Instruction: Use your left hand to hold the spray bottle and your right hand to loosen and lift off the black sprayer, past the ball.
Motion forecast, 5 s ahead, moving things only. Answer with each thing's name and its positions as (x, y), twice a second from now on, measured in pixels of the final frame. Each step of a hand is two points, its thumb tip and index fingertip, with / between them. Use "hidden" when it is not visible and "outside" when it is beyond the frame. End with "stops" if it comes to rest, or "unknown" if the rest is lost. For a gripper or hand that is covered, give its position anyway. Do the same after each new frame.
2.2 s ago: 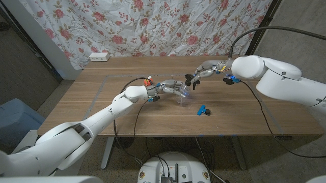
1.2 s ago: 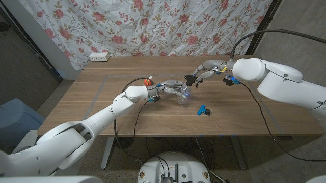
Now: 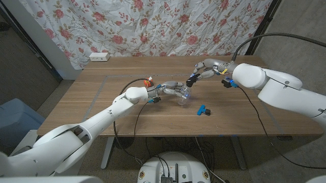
right robot hand: (196, 79)/(191, 76) (197, 77)/(191, 75) (197, 76)/(190, 73) (198, 75)/(190, 71) (199, 75)/(191, 69) (197, 77)/(191, 68) (194, 79)/(192, 68) (191, 80)/(190, 68) (191, 80)/(188, 69) (193, 81)/(188, 72) (194, 82)/(188, 73)

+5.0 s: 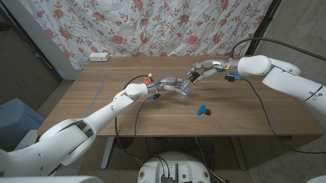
black sprayer with tube: (195, 79) (195, 79) (195, 79) (195, 78) (195, 78) (196, 78) (196, 77) (197, 76) (197, 74) (198, 72) (199, 69)
right robot hand: (194, 82)/(188, 73) (194, 83)/(189, 76) (194, 83)/(189, 77) (194, 83)/(190, 77) (194, 82)/(190, 77) (194, 82)/(192, 76) (195, 82)/(192, 74) (195, 80)/(193, 72) (196, 78)/(194, 70) (197, 76)/(195, 68) (198, 74)/(195, 65)

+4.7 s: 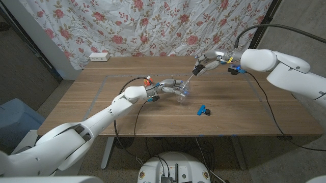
clear spray bottle: (183, 93) (183, 93) (182, 93) (182, 93) (181, 93) (179, 92) (177, 90) (176, 89) stops
black sprayer with tube: (198, 71) (199, 68) (200, 66) (202, 63) (204, 61) (207, 57) (209, 55) (211, 56) (212, 58) (212, 60) (212, 63)
left robot hand: (184, 96)/(186, 86) (184, 96)/(186, 86) (184, 97)/(185, 86) (183, 97)/(185, 87) (182, 97)/(184, 86) (181, 96)/(182, 85) (179, 94)/(180, 84) (178, 93)/(178, 82) stops
right robot hand: (198, 75)/(195, 67) (199, 73)/(196, 64) (201, 70)/(197, 62) (202, 68)/(199, 59) (204, 65)/(201, 57) (207, 62)/(203, 53) (208, 60)/(206, 51) (210, 62)/(208, 52) (211, 63)/(210, 54) (212, 64)/(211, 56) (211, 67)/(211, 59)

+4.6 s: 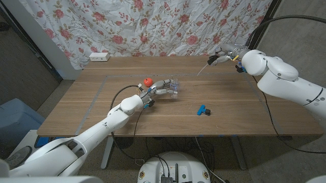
black sprayer with tube: (212, 60) (212, 63) (212, 66) (211, 68) (211, 71) (210, 73) (209, 74) (209, 76) (209, 77) (209, 78) (209, 80)
left robot hand: (177, 93)/(176, 82) (177, 93)/(176, 83) (178, 94)/(177, 84) (178, 94)/(177, 84) (178, 94)/(177, 84) (178, 94)/(176, 84) (177, 94)/(176, 82) (177, 93)/(176, 80) (176, 90)/(175, 77) (174, 87)/(172, 75) (171, 85)/(168, 73)
right robot hand: (212, 65)/(211, 56) (211, 67)/(211, 59) (210, 70)/(211, 62) (209, 72)/(211, 65) (209, 74)/(210, 67) (208, 76)/(209, 69) (208, 77)/(208, 71) (207, 79)/(208, 72) (207, 80)/(208, 74) (206, 82)/(208, 75) (205, 84)/(208, 76)

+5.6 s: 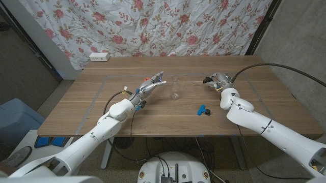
left robot hand: (166, 82)/(163, 72) (161, 81)/(157, 72) (159, 81)/(155, 72) (157, 80)/(153, 73) (156, 80)/(152, 73) (155, 80)/(151, 73) (154, 79)/(150, 72) (152, 77)/(147, 70) (148, 75)/(144, 68) (143, 73)/(140, 68) (140, 71)/(137, 66)
right robot hand: (204, 84)/(208, 78) (204, 84)/(208, 78) (204, 85)/(208, 79) (204, 85)/(208, 80) (203, 84)/(208, 80) (202, 83)/(208, 79) (201, 81)/(209, 76) (201, 78)/(210, 74) (202, 74)/(210, 70) (204, 69)/(210, 67) (207, 65)/(211, 66)

